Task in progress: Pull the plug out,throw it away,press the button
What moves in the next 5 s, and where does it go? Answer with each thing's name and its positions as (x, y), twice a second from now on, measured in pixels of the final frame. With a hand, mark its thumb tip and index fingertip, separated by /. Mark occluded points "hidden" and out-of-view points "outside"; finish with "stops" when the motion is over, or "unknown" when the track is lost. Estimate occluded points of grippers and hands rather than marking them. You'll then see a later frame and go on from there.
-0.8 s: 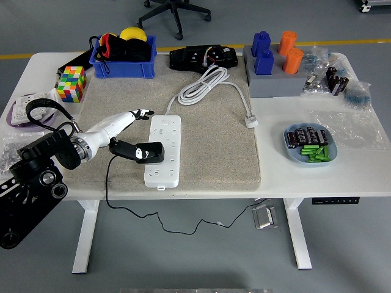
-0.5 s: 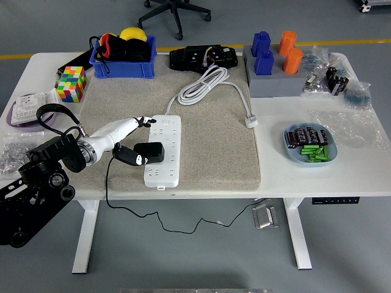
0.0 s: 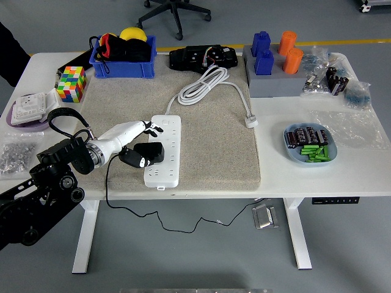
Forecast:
black power adapter plug: (149, 153) (150, 152) (151, 154) (139, 134) (123, 132) (121, 137) (120, 141) stops
white and black robot hand: (150, 162)/(162, 131) (154, 164)/(163, 142) (157, 164)/(164, 145) (145, 142)/(152, 121) (131, 141)/(136, 121) (134, 139)/(138, 110) (146, 132)/(149, 94) (163, 123)/(168, 98) (160, 120)/(169, 115) (157, 121)/(166, 121) (157, 124)/(167, 122)
human hand with wristwatch: outside (124, 79)/(157, 81) (149, 123)/(179, 126) (150, 121)/(180, 127) (156, 115)/(185, 123) (156, 114)/(185, 123) (157, 114)/(185, 123) (159, 114)/(185, 123) (161, 114)/(185, 123) stops

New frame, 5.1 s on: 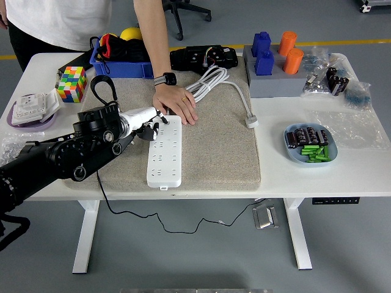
white and black robot hand: (157, 124)/(167, 123) (155, 94)/(166, 91) (136, 97)/(142, 85) (133, 105)/(121, 85) (121, 100)/(96, 74) (109, 94)/(79, 66) (106, 96)/(81, 68) (104, 96)/(82, 69) (104, 94)/(77, 68) stops
human hand with wristwatch: (164, 114)/(185, 124) (163, 114)/(185, 123) (78, 32)/(83, 40) outside outside outside outside outside outside outside outside

